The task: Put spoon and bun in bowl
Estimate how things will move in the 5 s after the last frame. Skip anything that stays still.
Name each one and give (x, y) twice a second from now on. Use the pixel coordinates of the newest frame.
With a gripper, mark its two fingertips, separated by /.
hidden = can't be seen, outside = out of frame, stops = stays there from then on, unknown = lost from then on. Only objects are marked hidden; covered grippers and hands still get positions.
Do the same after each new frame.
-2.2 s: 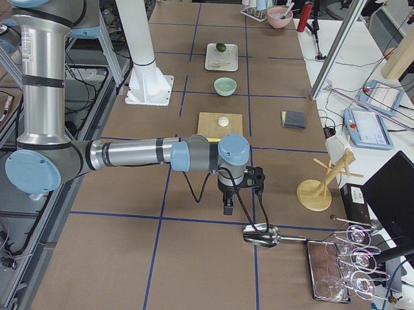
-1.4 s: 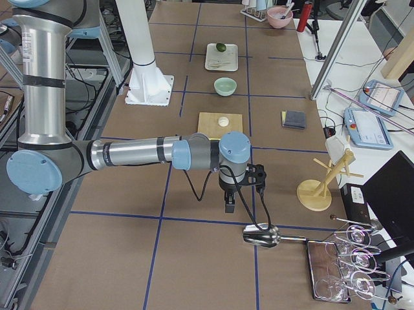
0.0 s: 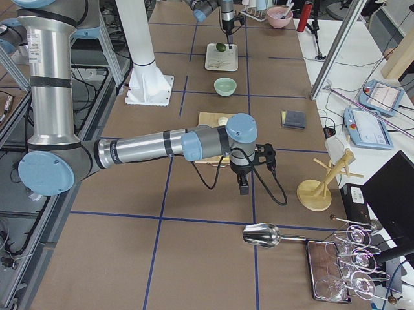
white spoon: (219, 64) (219, 64) (219, 64) (219, 64) (219, 64) (220, 63) (229, 55) (238, 52) (239, 53) (239, 55) hidden
right gripper (near arm): (245, 194)/(244, 191) (245, 172)/(245, 168) (246, 154)/(246, 151) (246, 148)/(245, 145) (244, 140)/(244, 137) (242, 132)/(242, 129) (234, 124)/(234, 120) (225, 122)/(225, 119) (223, 123)/(223, 119) (223, 124)/(223, 120) (226, 120)/(226, 117)
left gripper (far arm): (230, 49)/(230, 47) (228, 59)/(228, 57) (226, 67)/(226, 64) (225, 67)/(225, 64) (225, 65)/(225, 63) (225, 63)/(225, 61) (232, 56)/(232, 54) (239, 53)/(239, 52) (239, 54)/(239, 52) (239, 56)/(239, 55) (238, 62)/(238, 60)

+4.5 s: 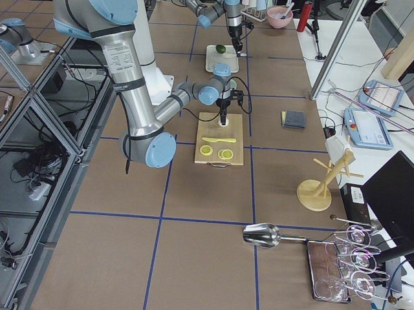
white round bun: (223, 121) (226, 119) (229, 116) (231, 113) (233, 103) (233, 94) (229, 86) (227, 82) (226, 84) (225, 86) (224, 87)
white spoon: (239, 55) hidden hidden hidden hidden hidden hidden (232, 85) stops
right gripper (near arm): (223, 124)/(223, 120) (226, 121)/(226, 117) (229, 117)/(229, 114) (231, 113)/(231, 110) (233, 104)/(233, 100) (233, 94)/(233, 91) (230, 86)/(230, 83) (229, 82)/(229, 80) (234, 87)/(234, 84) (239, 92)/(239, 88) (244, 108)/(244, 104)
left gripper (far arm): (239, 56)/(239, 54) (238, 62)/(238, 60) (237, 67)/(237, 65) (237, 72)/(237, 70) (237, 65)/(237, 63) (241, 55)/(241, 53) (250, 38)/(249, 36) (256, 28)/(255, 26) outside outside outside

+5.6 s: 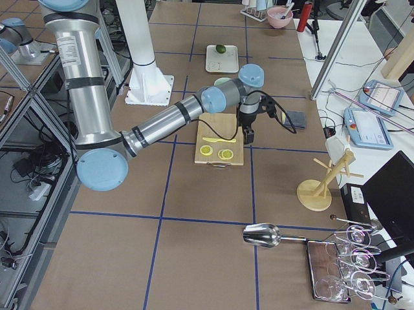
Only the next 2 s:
right gripper (near arm): (248, 144)/(250, 141) (241, 175)/(243, 171) (235, 206)/(236, 202) (230, 234)/(230, 229) (229, 232)/(229, 228)

